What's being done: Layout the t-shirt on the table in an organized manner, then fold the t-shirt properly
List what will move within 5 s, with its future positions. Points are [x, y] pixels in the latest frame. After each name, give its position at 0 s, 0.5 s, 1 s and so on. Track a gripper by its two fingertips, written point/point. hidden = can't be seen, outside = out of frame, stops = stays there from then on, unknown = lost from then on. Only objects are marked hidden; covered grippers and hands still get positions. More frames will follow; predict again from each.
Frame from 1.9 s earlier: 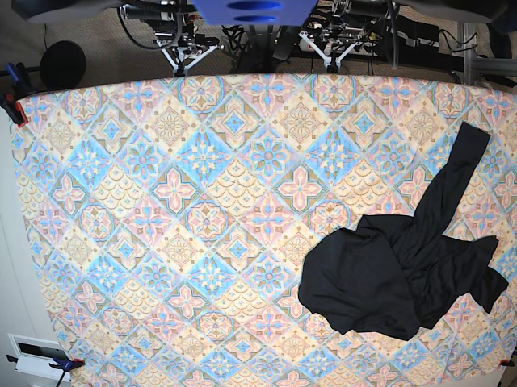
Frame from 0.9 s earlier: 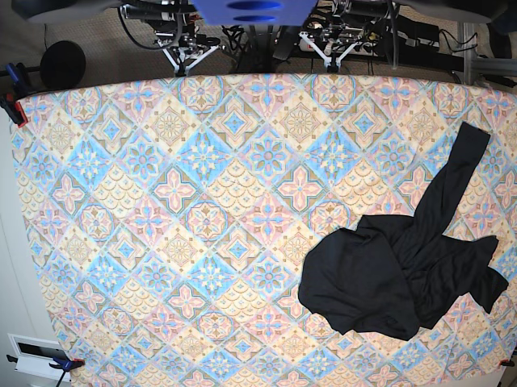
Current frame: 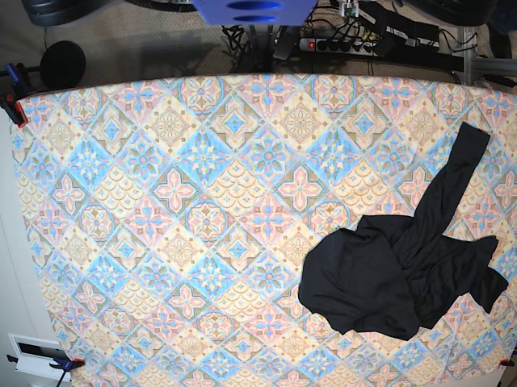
robot's left gripper: [332, 1]/[331, 1] [360, 33]/[360, 33] [389, 75]/[389, 75] [405, 93]/[405, 93] [408, 97]/[408, 97] [428, 93]/[424, 94] [421, 88]/[416, 89] [420, 87]/[415, 88] [412, 84]/[407, 86] [454, 126]/[449, 129] [432, 200]/[412, 206]
robot's right gripper: outside [137, 52]/[137, 52] [149, 100]/[149, 100] [230, 203]/[230, 203] [303, 223]/[289, 228] [297, 246]/[283, 236] [308, 232]/[294, 226] [314, 234]/[298, 230] [308, 261]/[292, 257] [310, 255]/[294, 251] [309, 253]/[294, 249]

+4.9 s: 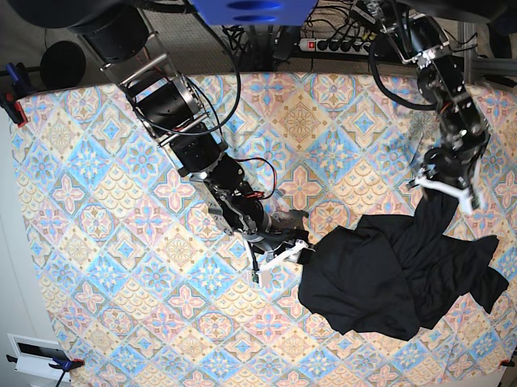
black t-shirt: [404, 260] [404, 260] [404, 260] [403, 260] [343, 240] [315, 231] [313, 230] [313, 230] [313, 229] [313, 223] [312, 213]
robot's left gripper: [444, 183]/[426, 193] [412, 226]/[392, 222] [370, 233]/[352, 224] [347, 223]/[346, 223] [247, 211]/[246, 210] [204, 175]/[203, 175] [227, 209]/[202, 198] [369, 236]/[355, 242] [382, 215]/[368, 222] stops
robot's right gripper: [310, 254]/[294, 249] [285, 238]/[271, 234] [278, 238]/[264, 234] [269, 240]/[256, 235] [173, 250]/[161, 241] [156, 237]/[146, 227] [157, 245]/[145, 237] [215, 238]/[198, 243] [238, 267]/[231, 271] [233, 216]/[232, 216] [239, 160]/[239, 160]

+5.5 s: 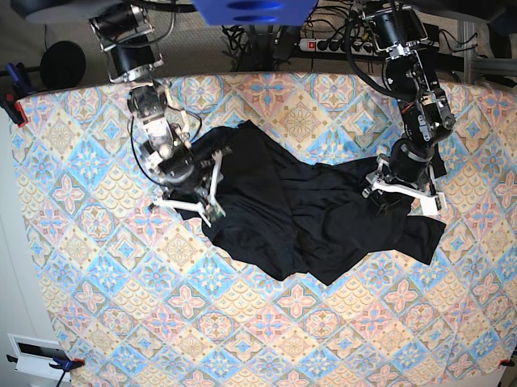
black t-shirt: [311, 205] [311, 205] [311, 205] [311, 205] [311, 205] [311, 205] [311, 207] [299, 204] [281, 198] [270, 194] [265, 192]
robot's left gripper: [382, 206]/[367, 213] [382, 206]/[368, 213] [384, 207]/[370, 214] [388, 201]/[374, 208] [388, 198]/[373, 205] [387, 197]/[373, 204] [384, 190]/[370, 198] [386, 202]/[372, 210] [383, 201]/[369, 209] [383, 201]/[369, 208] [361, 248]/[352, 251]
robot's right gripper: [208, 193]/[195, 202] [251, 225]/[233, 236] [287, 250]/[270, 262] [291, 248]/[276, 258] [288, 250]/[273, 260] [291, 235]/[276, 242] [306, 284]/[305, 285] [169, 252]/[168, 253] [80, 196]/[79, 196] [88, 177]/[70, 172] [114, 204]/[99, 203]

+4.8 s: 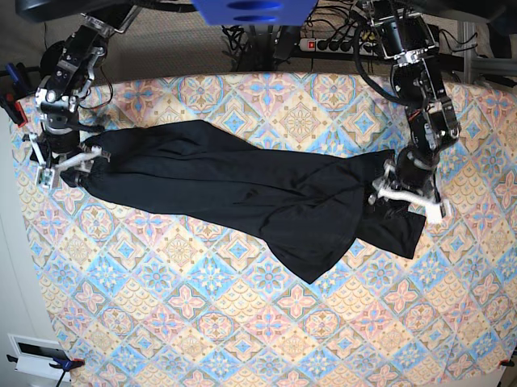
black t-shirt: [264, 192] [265, 192] [282, 195] [316, 202] stops
robot's left gripper: [388, 212]/[374, 218] [303, 246]/[302, 246] [357, 214]/[356, 214] [416, 201]/[415, 201] [406, 204]/[393, 207] [405, 204]/[391, 206] stops
robot's right gripper: [83, 179]/[61, 173] [117, 210]/[116, 210] [108, 192]/[108, 192] [108, 190]/[108, 190] [184, 190]/[170, 193] [190, 208]/[178, 209] [187, 221]/[175, 221] [186, 229]/[174, 231] [164, 232]/[151, 234] [176, 232]/[162, 234] [177, 220]/[157, 222]

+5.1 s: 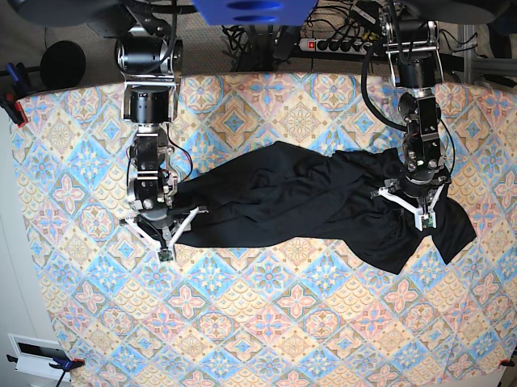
black t-shirt: [316, 202] [316, 202] [311, 199] [302, 194] [299, 192] [299, 191] [299, 191] [299, 191] [299, 191] [300, 192] [299, 199]
robot's left gripper: [403, 201]/[390, 203] [403, 200]/[390, 203] [403, 201]/[390, 203] [403, 202]/[389, 204] [401, 215]/[386, 217] [408, 230]/[393, 233] [401, 217]/[386, 220] [400, 206]/[385, 209] [400, 207]/[385, 210] [400, 207]/[385, 209] [415, 201]/[401, 205]
robot's right gripper: [178, 219]/[162, 221] [152, 221]/[151, 221] [143, 186]/[143, 186] [151, 141]/[150, 142] [152, 129]/[143, 132] [118, 135]/[106, 138] [161, 205]/[144, 212] [195, 228]/[174, 234] [191, 199]/[172, 204] [201, 207]/[199, 208] [191, 237]/[190, 237]

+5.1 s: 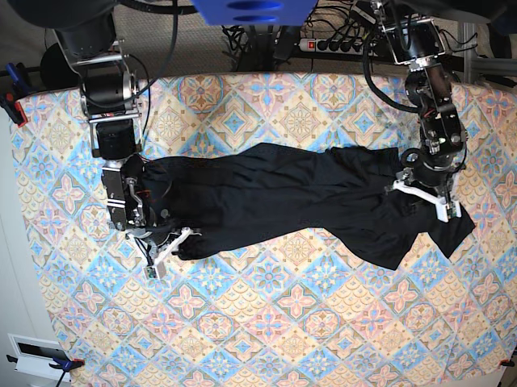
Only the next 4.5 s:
black t-shirt: [299, 201] [293, 207] [289, 209] [288, 210] [288, 210] [288, 210] [287, 208] [284, 205] [281, 202] [277, 198]
robot's left gripper: [419, 201]/[405, 205] [421, 201]/[407, 205] [420, 199]/[406, 204] [418, 200]/[404, 204] [417, 191]/[403, 195] [417, 192]/[404, 196] [417, 193]/[404, 197] [417, 193]/[403, 197] [418, 193]/[404, 197] [421, 211]/[400, 217]
robot's right gripper: [183, 242]/[181, 242] [149, 258]/[148, 257] [149, 281]/[132, 277] [167, 227]/[148, 225] [207, 204]/[189, 205] [202, 221]/[202, 221] [189, 225]/[189, 225] [180, 124]/[179, 124] [158, 121]/[156, 122] [149, 119]/[136, 121]

